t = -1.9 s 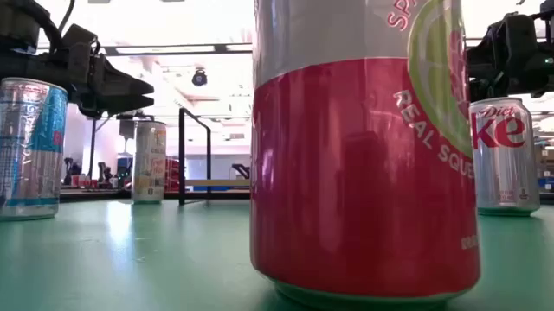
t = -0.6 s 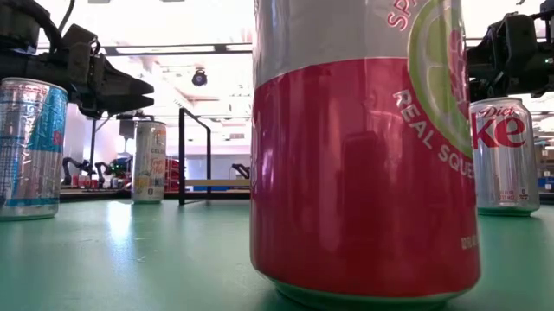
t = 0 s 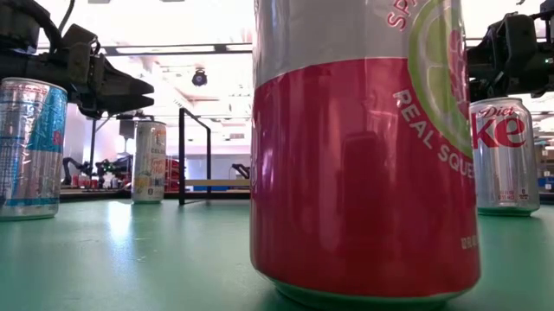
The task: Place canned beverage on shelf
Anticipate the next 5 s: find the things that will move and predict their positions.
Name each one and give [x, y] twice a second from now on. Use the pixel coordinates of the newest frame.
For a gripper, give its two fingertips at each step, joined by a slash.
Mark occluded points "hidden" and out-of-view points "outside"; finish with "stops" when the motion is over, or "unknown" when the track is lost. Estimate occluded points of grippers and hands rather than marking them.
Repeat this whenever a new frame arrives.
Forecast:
robot's right gripper: [432, 92]/[427, 112] [431, 91]/[427, 114] [431, 92]/[427, 114] [431, 91]/[427, 114] [417, 107]/[424, 127] [417, 120]/[443, 134] [430, 95]/[468, 109] [424, 98]/[478, 106] [427, 107]/[462, 115] [428, 122]/[452, 123] [422, 142]/[439, 141]

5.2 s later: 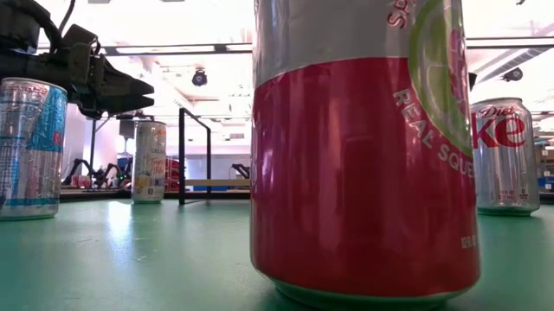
robot's right gripper: [422, 150]/[438, 147] [424, 156]/[440, 153] [421, 155]/[439, 153] [428, 158]/[440, 157] [435, 152]/[450, 147] [433, 140]/[457, 133] [408, 135]/[438, 130] [373, 124]/[405, 120] [350, 110]/[377, 110] [340, 131]/[362, 129] [339, 137]/[359, 136]

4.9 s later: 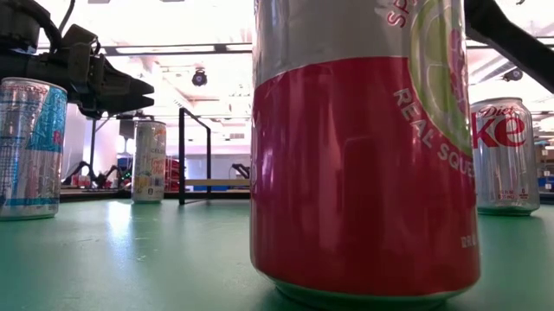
robot's right gripper: [338, 133]/[358, 132] [341, 142]/[360, 141] [343, 142]/[361, 141] [339, 141]/[363, 139] [322, 114]/[354, 114] [380, 91]/[432, 84] [456, 90]/[544, 69] [461, 99]/[542, 80] [466, 112]/[535, 98] [471, 143]/[541, 135] [472, 157]/[531, 154]

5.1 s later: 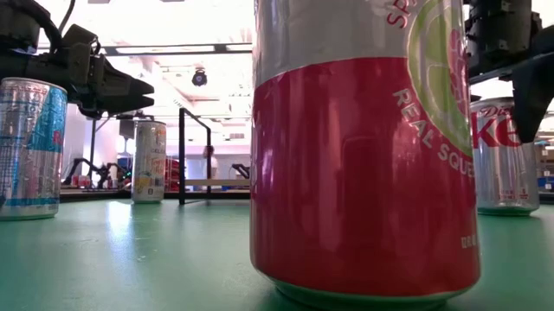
robot's right gripper: [471, 157]/[530, 155] [410, 121]/[463, 117] [354, 103]/[393, 100] [346, 130]/[378, 127] [344, 139]/[374, 138] [342, 146]/[372, 145] [340, 147]/[373, 145] [341, 144]/[377, 141] [334, 123]/[374, 121] [345, 100]/[396, 94] [421, 61]/[523, 36]

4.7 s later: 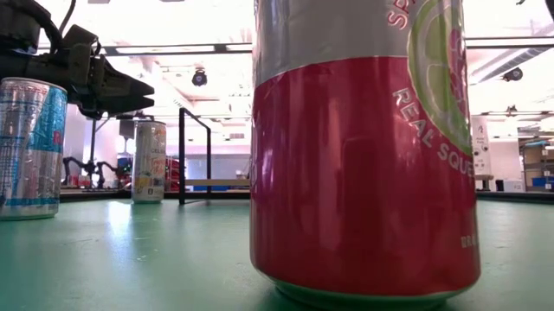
robot's right gripper: [360, 93]/[420, 83] [501, 29]/outside outside outside outside outside outside [357, 76]/[407, 74] [321, 95]/[359, 98] [303, 116]/[336, 121] [293, 125]/[324, 128]

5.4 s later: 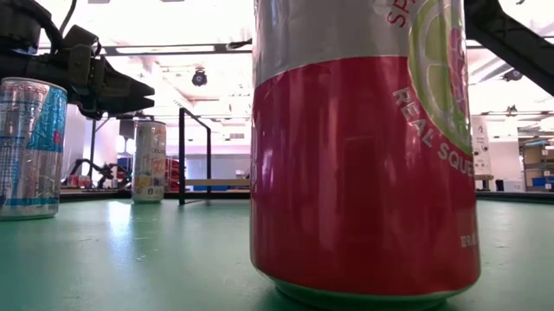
robot's right gripper: [296, 130]/[326, 131] [296, 131]/[326, 132] [295, 132]/[326, 134] [293, 138]/[325, 140] [291, 140]/[327, 142] [289, 138]/[328, 140] [292, 132]/[325, 135] [296, 134]/[323, 136] stops

